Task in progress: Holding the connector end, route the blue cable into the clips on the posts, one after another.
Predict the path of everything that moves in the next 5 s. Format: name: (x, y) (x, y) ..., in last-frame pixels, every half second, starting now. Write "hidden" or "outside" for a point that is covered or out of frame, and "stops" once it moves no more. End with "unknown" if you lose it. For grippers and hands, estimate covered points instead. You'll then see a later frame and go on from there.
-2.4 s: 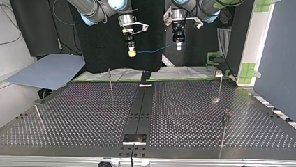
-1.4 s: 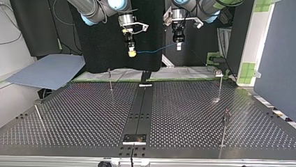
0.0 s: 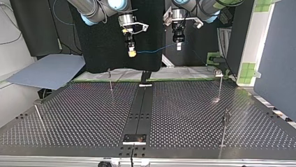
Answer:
blue cable: (179, 44) (179, 44) (179, 44) (180, 44) (180, 44) (180, 44) (181, 44) (182, 45) (184, 47) (189, 54) (195, 60)
robot's left gripper: (178, 48) (178, 48) (178, 48) (178, 48) (178, 48) (178, 48) (180, 49) (181, 47) (183, 51) (188, 55) (196, 65)
robot's right gripper: (132, 53) (132, 53) (132, 53) (132, 53) (132, 53) (133, 48) (133, 48) (133, 48) (138, 50) (143, 64) (145, 71)

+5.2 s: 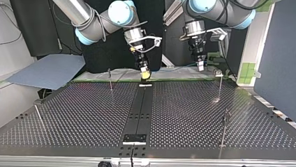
blue cable: (197, 63) (203, 72) (209, 78) (218, 85) (223, 94) (227, 102) (228, 106) (229, 108) (230, 112) (230, 116) (229, 117)
robot's left gripper: (200, 68) (208, 76) (216, 81) (229, 90) (245, 102) (246, 110) (248, 112) (245, 117) (247, 120) (246, 125) (244, 129)
robot's right gripper: (146, 73) (151, 80) (157, 86) (163, 91) (165, 97) (167, 100) (168, 102) (169, 104) (170, 105) (170, 108) (162, 112)

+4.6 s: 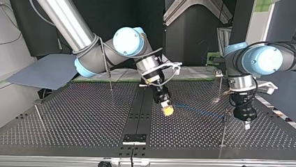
blue cable: (230, 117) (229, 118) (228, 117) (228, 116) (227, 116) (225, 115) (224, 113) stops
robot's left gripper: (246, 126) (245, 130) (244, 134) (247, 132) (245, 129) (242, 121) (235, 108) (236, 106) (233, 103) (230, 103) (230, 102)
robot's right gripper: (169, 108) (160, 113) (155, 118) (154, 118) (153, 118) (152, 118) (151, 119) stops

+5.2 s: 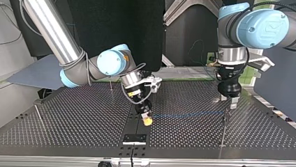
blue cable: (222, 112) (223, 112) (224, 112) (224, 113) (225, 113) (225, 113) (225, 113) (224, 113) (222, 114) (218, 109) (215, 106)
robot's left gripper: (228, 102) (215, 102) (205, 105) (203, 114) (207, 119) (209, 120) (210, 120) (207, 119) (197, 113) (183, 99) (177, 94)
robot's right gripper: (149, 118) (149, 118) (153, 117) (156, 118) (156, 118) (156, 118) (155, 118) (154, 118) (148, 111) (139, 105) (137, 91)

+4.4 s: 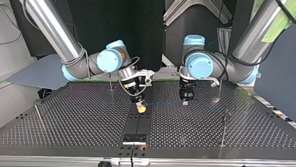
blue cable: (219, 110) (215, 106) (211, 106) (208, 107) (205, 102) (203, 101) (201, 101) (197, 99) (192, 98) (188, 94) (185, 92)
robot's left gripper: (184, 102) (178, 95) (166, 87) (160, 79) (154, 71) (151, 63) (150, 60) (145, 59) (142, 54) (136, 54) (131, 55)
robot's right gripper: (142, 106) (137, 95) (136, 81) (132, 72) (130, 67) (127, 66) (123, 61) (119, 59) (112, 54) (106, 54) (97, 57)

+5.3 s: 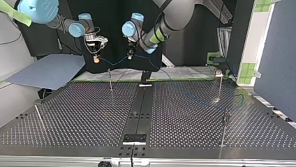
blue cable: (184, 92) (182, 93) (180, 93) (179, 91) (178, 88) (177, 88) (176, 87) (176, 85) (176, 85) (174, 87) (174, 89)
robot's left gripper: (129, 57) (124, 64) (122, 66) (122, 66) (120, 66) (117, 68) (117, 70) (118, 71) (120, 71) (119, 82) (121, 85)
robot's right gripper: (98, 59) (97, 63) (93, 64) (90, 64) (87, 64) (87, 64) (82, 63) (84, 63) (83, 66) (82, 70) (81, 74)

